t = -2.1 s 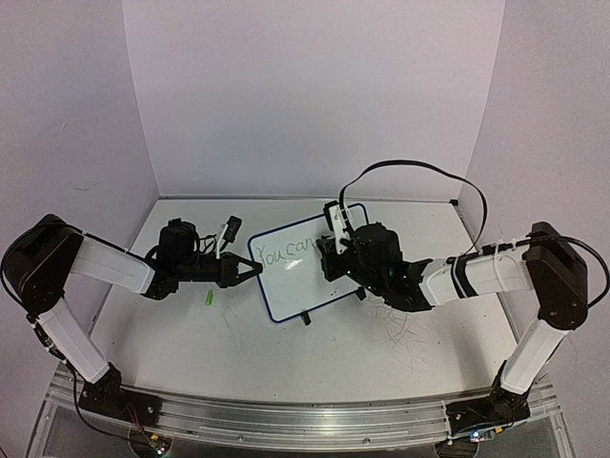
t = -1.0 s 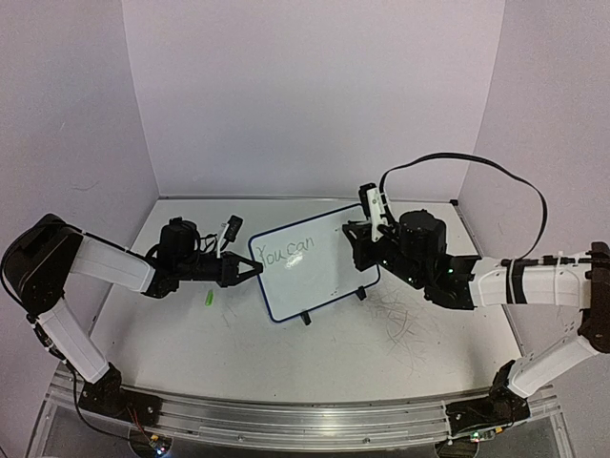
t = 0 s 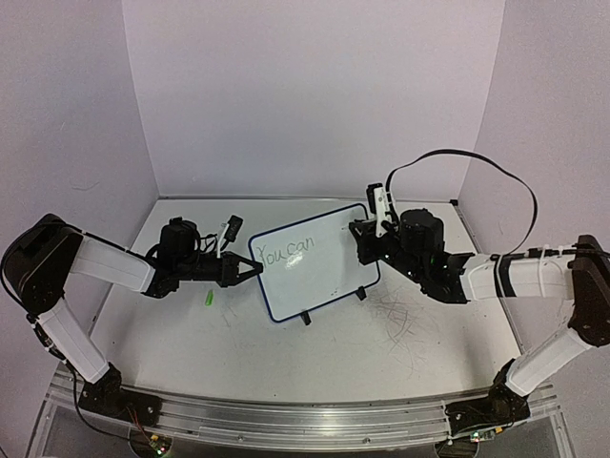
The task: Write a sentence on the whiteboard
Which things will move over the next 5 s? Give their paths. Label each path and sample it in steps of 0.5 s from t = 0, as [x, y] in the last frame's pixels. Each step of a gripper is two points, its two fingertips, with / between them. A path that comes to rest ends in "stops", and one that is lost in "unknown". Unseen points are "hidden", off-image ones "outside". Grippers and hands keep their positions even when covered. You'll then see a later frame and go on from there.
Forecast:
whiteboard marker: [352, 227] [348, 229] [342, 233] [339, 234] [335, 232] [335, 232] [333, 230] [331, 231] [329, 234] stops
robot's right gripper: [352, 225]/[354, 224] [347, 227]/[349, 226] [335, 238]/[337, 237] [340, 235]/[342, 234] [334, 231]/[336, 230] [335, 231]/[337, 230] [333, 228]/[335, 227] [330, 230]/[332, 229] [329, 233]/[331, 232] [330, 238]/[332, 237] [334, 235]/[336, 234]

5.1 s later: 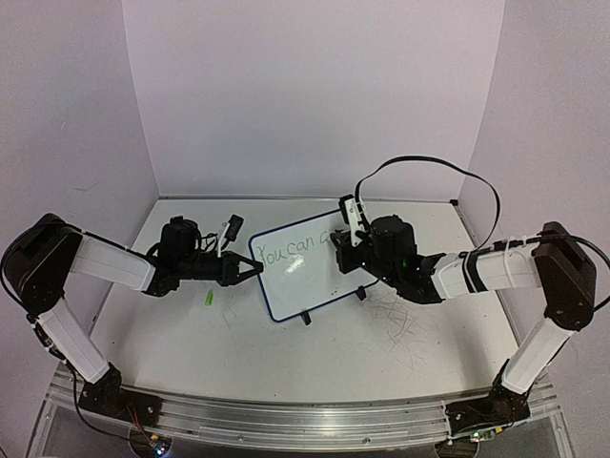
whiteboard marker: [334, 237] [333, 234] [333, 232] [335, 235] [340, 233] [343, 229] [341, 233] [337, 233] [338, 231] [343, 227] [342, 227]
robot's right gripper: [334, 235]/[336, 234] [335, 232]/[337, 232] [333, 228]/[335, 227] [336, 236]/[338, 235] [343, 229]/[345, 228] [340, 231]/[342, 230] [340, 232]/[342, 231] [334, 232]/[336, 231] [335, 232]/[337, 231] [343, 226]/[345, 225] [342, 226]/[344, 225]

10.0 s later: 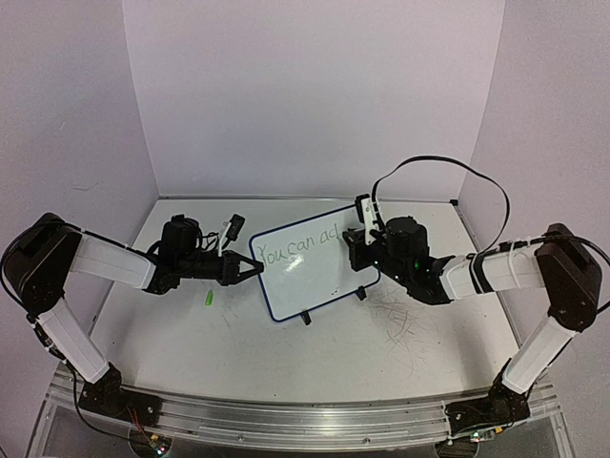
whiteboard marker: [346, 235] [345, 227] [346, 226] stops
robot's right gripper: [346, 233]/[348, 232] [345, 224]/[347, 223] [348, 224]/[350, 223] [350, 232]/[352, 231] [351, 220]/[353, 220] [348, 223]/[351, 222] [350, 222]/[352, 221] [355, 219]/[357, 218] [352, 226]/[354, 225] stops

